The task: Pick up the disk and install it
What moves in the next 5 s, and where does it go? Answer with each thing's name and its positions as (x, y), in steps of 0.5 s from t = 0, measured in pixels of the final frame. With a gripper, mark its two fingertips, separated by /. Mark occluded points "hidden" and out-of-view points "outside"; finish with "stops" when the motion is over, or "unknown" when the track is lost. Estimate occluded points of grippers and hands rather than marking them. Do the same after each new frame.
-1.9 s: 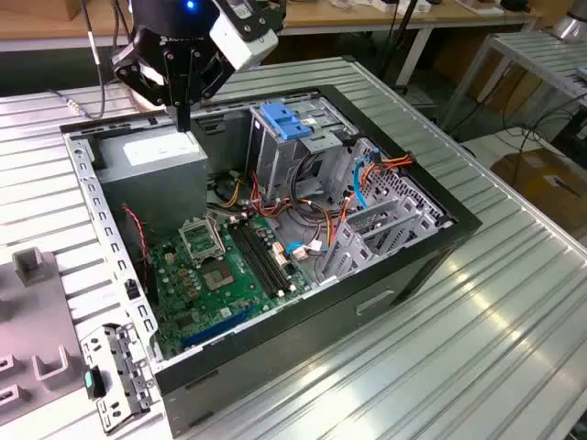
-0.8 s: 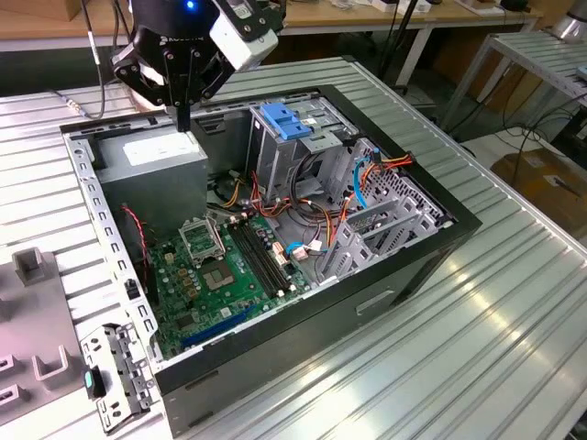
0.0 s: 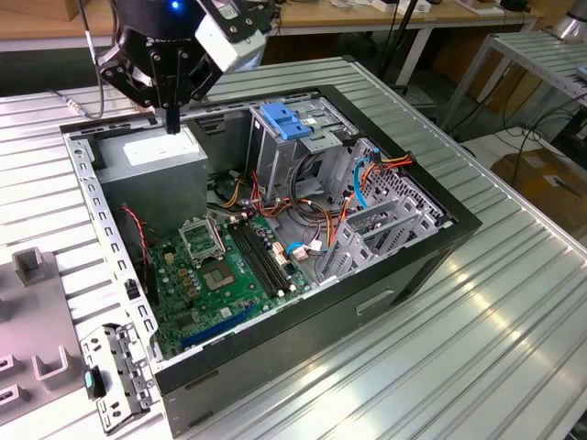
gripper: (175, 132)/(175, 132) (171, 133)/(171, 133) (168, 133)/(168, 133) (165, 134)/(165, 134) (162, 135)/(161, 135) (159, 135)/(159, 136) (157, 136)/(156, 136) (154, 137)/(153, 137) (151, 138)/(150, 138) (146, 139)/(146, 139) (142, 140)/(141, 140)

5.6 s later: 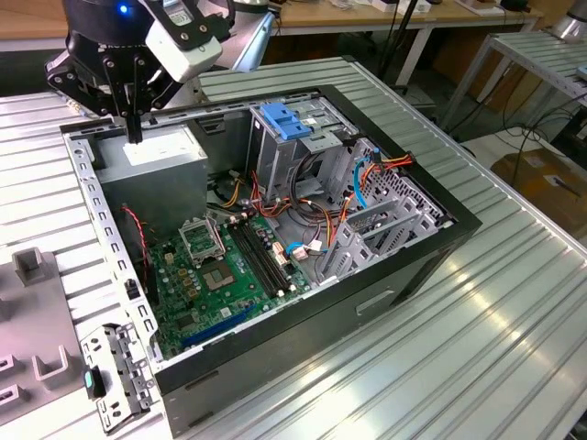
gripper: (138, 141)/(137, 141) (134, 142)/(133, 142) (131, 142)/(130, 142) (127, 143)/(127, 143) (124, 144)/(124, 144) (122, 144)/(121, 145) (118, 145)/(117, 145) (113, 146)/(113, 146) (109, 147)/(109, 147) (95, 150)/(94, 150) (72, 151)/(72, 151)

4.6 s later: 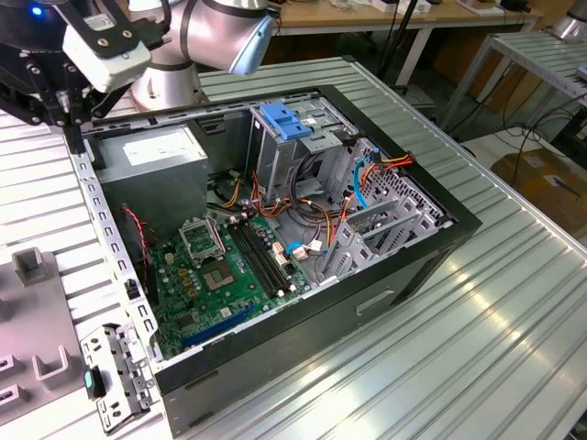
gripper: (88, 151)/(88, 151) (72, 151)/(72, 151) (71, 151)/(70, 151) (64, 153)/(63, 153) (48, 155)/(47, 155) (29, 156)/(29, 156) (9, 155)/(8, 155) outside outside outside outside

